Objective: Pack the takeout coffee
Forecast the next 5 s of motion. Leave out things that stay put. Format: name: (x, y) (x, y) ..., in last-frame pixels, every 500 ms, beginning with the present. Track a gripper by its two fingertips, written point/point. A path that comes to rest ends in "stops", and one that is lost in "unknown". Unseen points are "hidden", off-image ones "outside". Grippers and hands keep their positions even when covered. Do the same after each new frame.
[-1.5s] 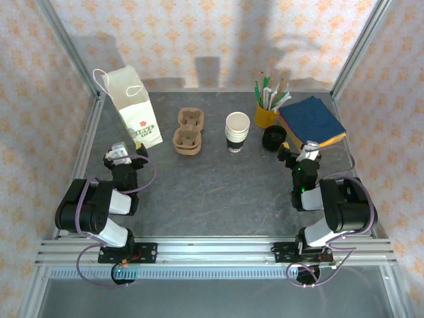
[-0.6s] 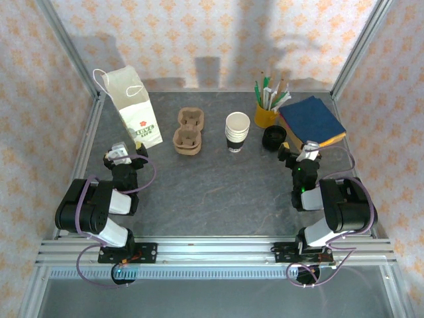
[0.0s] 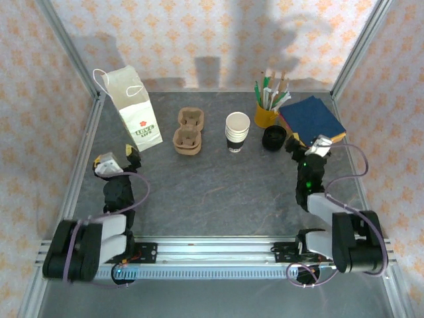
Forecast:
green paper cup: (237, 127) (237, 127) (237, 127) (237, 127) (237, 127) (237, 122) (235, 114) (234, 112) (233, 132) (231, 153) (230, 166)
robot's left gripper: (103, 155)/(127, 146) (98, 142)/(116, 128) (124, 130)/(144, 121) (137, 133)/(157, 126) (138, 134)/(158, 128) (138, 134)/(158, 128) (136, 131)/(156, 125) (130, 129)/(151, 123) (128, 130)/(148, 122) (129, 131)/(150, 123) (132, 133)/(152, 125)
robot's right gripper: (297, 135)/(319, 144) (275, 115)/(293, 127) (241, 117)/(259, 124) (240, 118)/(255, 125) (242, 120)/(251, 124) (245, 122)/(249, 124) (246, 121)/(246, 121) (251, 102)/(251, 102) (256, 118)/(256, 118) (245, 158)/(245, 158) (242, 162)/(242, 162)

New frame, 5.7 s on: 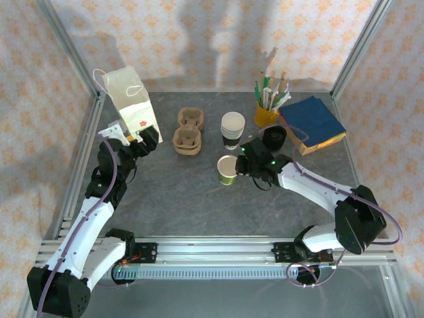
black plastic cup lid: (274, 136) (274, 136) (274, 136) (274, 136) (274, 136) (274, 136) (274, 136) (273, 135) (271, 130) (270, 125) (249, 130)
robot's left gripper: (132, 136)/(152, 128) (131, 137)/(151, 128) (130, 136)/(150, 127) (130, 136)/(150, 127) (130, 136)/(149, 127) (130, 136)/(149, 127) (130, 136)/(150, 127) (131, 137)/(151, 128) (133, 137)/(153, 128) (136, 136)/(155, 128) (174, 129)/(187, 125)
robot's right gripper: (239, 165)/(242, 165) (238, 148)/(249, 150) (278, 123)/(292, 131) (283, 125)/(295, 132) (280, 130)/(291, 136) (279, 133)/(288, 138) (280, 135)/(285, 139) (281, 136)/(283, 138) (282, 134)/(283, 135) (281, 128)/(282, 128) (257, 134)/(258, 135)

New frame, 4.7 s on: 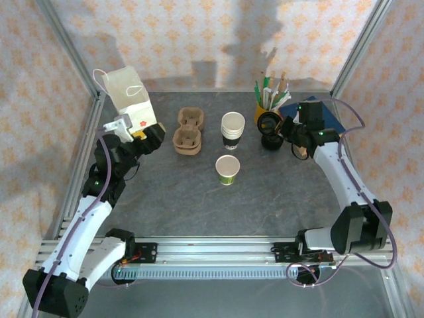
black plastic cup lid: (270, 123) (236, 134) (225, 135) (221, 136) (221, 135) (215, 133) (207, 139) (202, 146) stops
robot's left gripper: (144, 131)/(160, 125) (193, 134)/(204, 130) (210, 138)/(219, 135) (214, 135)/(220, 133) (216, 134)/(218, 133) (211, 130)/(213, 129) (202, 137)/(203, 134) (196, 143)/(197, 140) (195, 148)/(196, 145) stops
robot's right gripper: (279, 128)/(280, 129) (248, 136)/(249, 137) (235, 137)/(236, 137) (230, 138)/(231, 138) (228, 136)/(232, 137) (239, 130)/(251, 128) (237, 137)/(250, 128) (218, 161)/(226, 146) (211, 162)/(217, 148) (204, 159)/(207, 151) (203, 158)/(205, 151)

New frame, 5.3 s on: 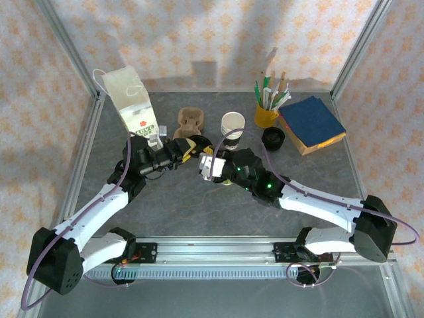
black plastic cup lid: (199, 146) (199, 146) (198, 145) (199, 140) (202, 130) (215, 143) (228, 159) (233, 165) stops
robot's left gripper: (194, 147)/(195, 144) (194, 147)/(195, 144) (194, 147)/(195, 144) (187, 146)/(191, 134) (167, 131)/(176, 122) (174, 136)/(182, 129) (181, 139)/(189, 132) stops
robot's right gripper: (203, 158)/(205, 150) (204, 157)/(206, 150) (204, 156)/(206, 150) (205, 147)/(206, 147) (209, 135)/(209, 135) (246, 130)/(246, 130) (245, 162)/(245, 162) (243, 163)/(243, 163) (242, 167)/(242, 167) stops

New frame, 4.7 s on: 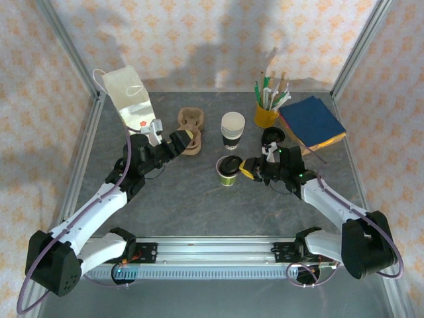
black plastic cup lid: (231, 166) (230, 166) (231, 167) (238, 173) (256, 188) (272, 201) (272, 200) (271, 196) (267, 189) (244, 168) (228, 153)
robot's left gripper: (183, 142)/(191, 134) (183, 142)/(192, 135) (184, 143)/(192, 136) (184, 144)/(193, 136) (184, 144)/(193, 137) (184, 145)/(194, 138) (184, 147)/(194, 140) (185, 148)/(195, 140) (188, 149)/(198, 142) (210, 141)/(220, 138) (223, 152)/(230, 150)
robot's right gripper: (240, 167)/(241, 169) (240, 169)/(242, 172) (240, 170)/(242, 174) (242, 163)/(248, 168) (249, 167)/(256, 172) (274, 173)/(284, 181) (276, 191)/(285, 199) (277, 198)/(283, 204) (276, 195)/(277, 196) (251, 155)/(251, 155) (236, 152)/(236, 152)

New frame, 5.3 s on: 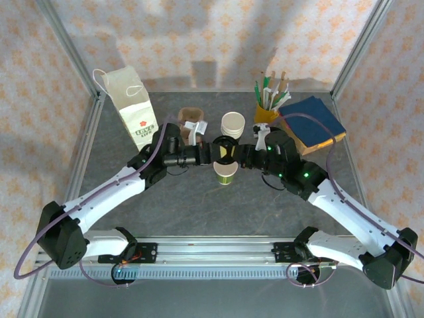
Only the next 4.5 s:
black plastic cup lid: (225, 150) (202, 137) (198, 141) (198, 141) (198, 141) (196, 141) (198, 140) (214, 139) (233, 136) (228, 162)
robot's left gripper: (224, 152)/(226, 151) (202, 139)/(202, 138) (199, 146)/(199, 144) (198, 146)/(199, 144) (198, 146)/(199, 143) (197, 145)/(198, 143) (195, 149)/(198, 138) (167, 133)/(177, 121) (168, 144)/(180, 137) (176, 146)/(188, 140)
robot's right gripper: (233, 149)/(236, 150) (241, 134)/(258, 126) (217, 147)/(225, 131) (214, 147)/(217, 136) (211, 145)/(213, 137) (207, 146)/(208, 140) (209, 145)/(209, 144) (219, 143)/(219, 143) (241, 142)/(241, 142) (237, 164)/(237, 164)

